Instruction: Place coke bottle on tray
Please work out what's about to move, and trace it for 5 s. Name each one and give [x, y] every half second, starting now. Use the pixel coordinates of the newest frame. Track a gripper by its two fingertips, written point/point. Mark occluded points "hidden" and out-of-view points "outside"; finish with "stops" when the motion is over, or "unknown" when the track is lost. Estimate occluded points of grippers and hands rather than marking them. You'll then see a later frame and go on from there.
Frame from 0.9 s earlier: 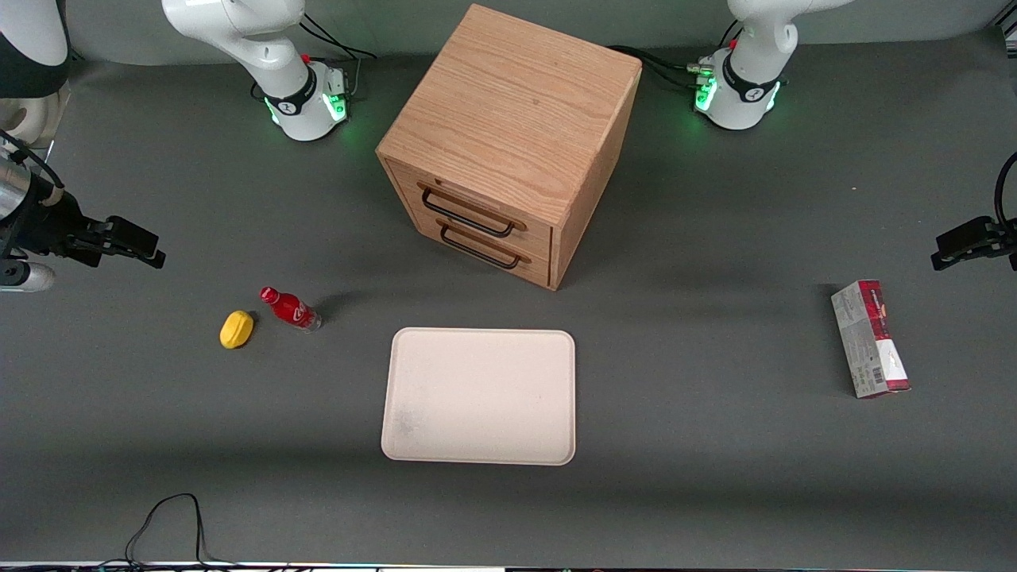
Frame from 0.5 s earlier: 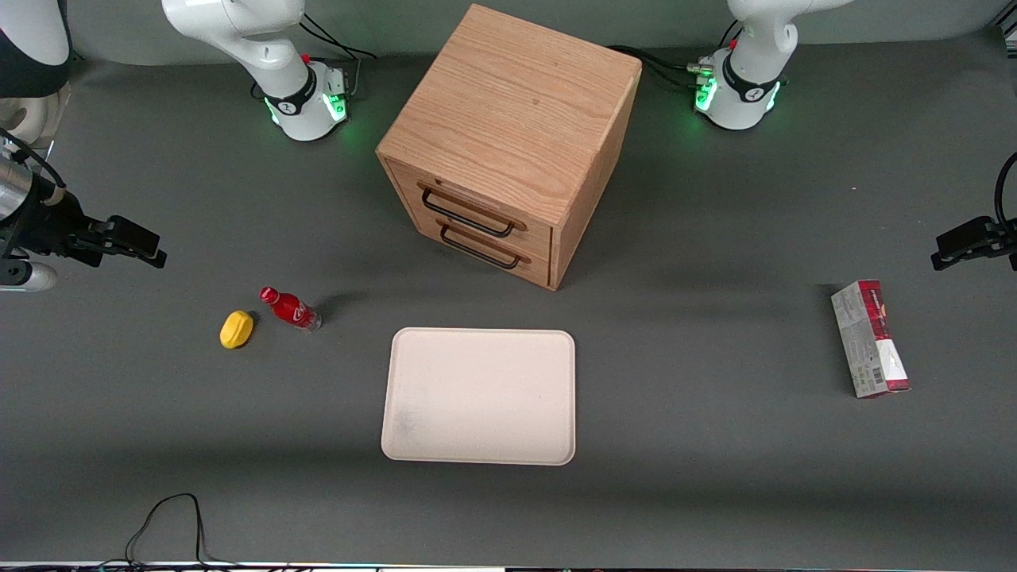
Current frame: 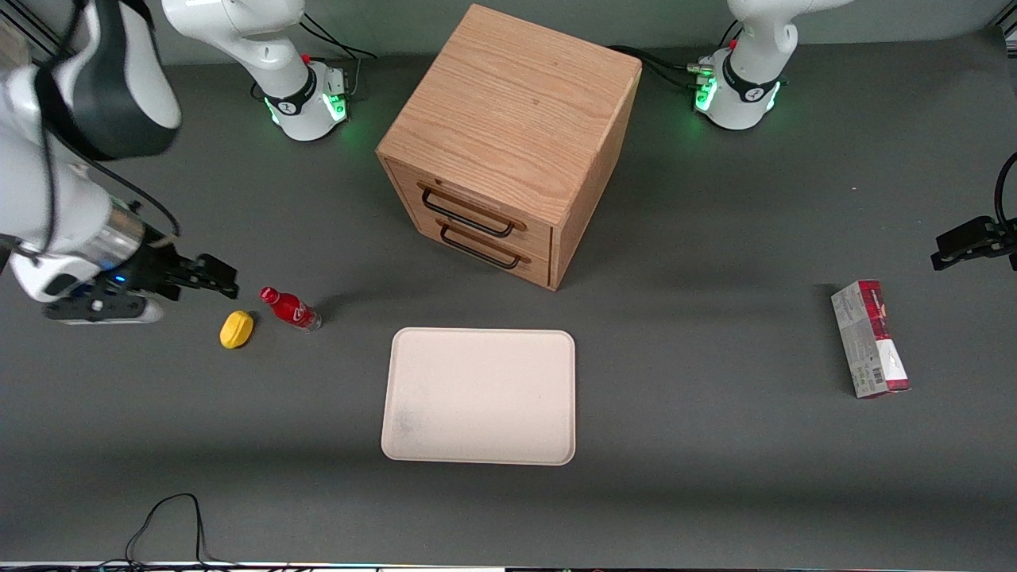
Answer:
red coke bottle: [291, 308] [291, 308] [291, 308] [291, 308] [291, 308] [288, 310] [260, 316] [210, 325] [249, 346] [325, 380] [380, 415]
gripper: [180, 295]/[234, 294] [249, 310]/[294, 307] [263, 305]/[306, 302] [266, 306]/[307, 303] [274, 304]/[302, 302] [275, 304]/[295, 302] [248, 315]/[270, 314] [179, 315]/[205, 316] [229, 334]/[255, 336] [295, 369]/[321, 371] [365, 410]/[387, 412]

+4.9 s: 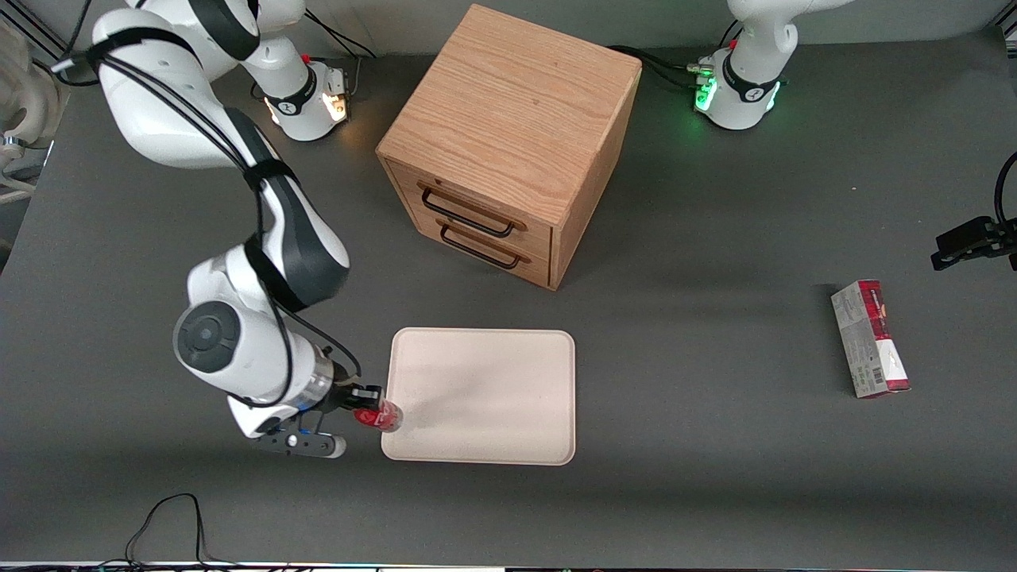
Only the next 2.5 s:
red coke bottle: [378, 415] [386, 416] [394, 417] stops
gripper: [356, 405]/[378, 407] [375, 411]/[397, 412] [372, 413]/[404, 414] [320, 414]/[370, 417] [197, 341]/[254, 341] [120, 251]/[175, 256]

